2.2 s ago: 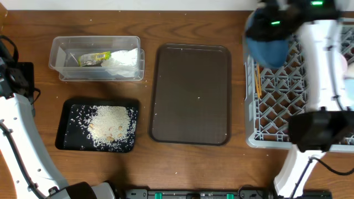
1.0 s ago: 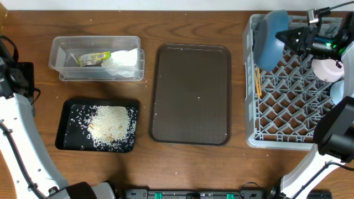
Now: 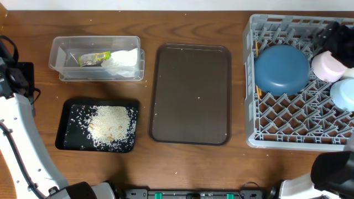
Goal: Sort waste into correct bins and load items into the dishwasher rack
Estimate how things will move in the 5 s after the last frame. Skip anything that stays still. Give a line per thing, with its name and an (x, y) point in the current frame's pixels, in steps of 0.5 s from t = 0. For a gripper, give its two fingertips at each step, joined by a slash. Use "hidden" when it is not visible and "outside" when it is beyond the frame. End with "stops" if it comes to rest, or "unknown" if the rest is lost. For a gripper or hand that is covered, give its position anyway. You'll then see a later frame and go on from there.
robot's right gripper: (314, 35)/(332, 48) (291, 55)/(300, 60) (301, 57)/(308, 61) (294, 65)/(308, 71) (254, 95)/(286, 100) (256, 104)/(289, 109) (255, 111)/(285, 115) (265, 115)/(292, 120) (265, 112)/(293, 114) stops

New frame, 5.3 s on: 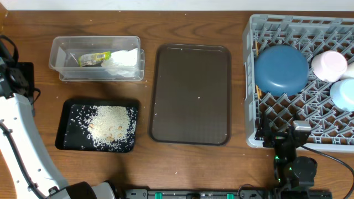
robot's left gripper: (18, 96)/(18, 64) (53, 126)/(62, 100) (84, 130)/(99, 110) (86, 136)/(106, 120) (88, 115)/(114, 107) (91, 110)/(122, 109) (97, 109)/(128, 110) stops

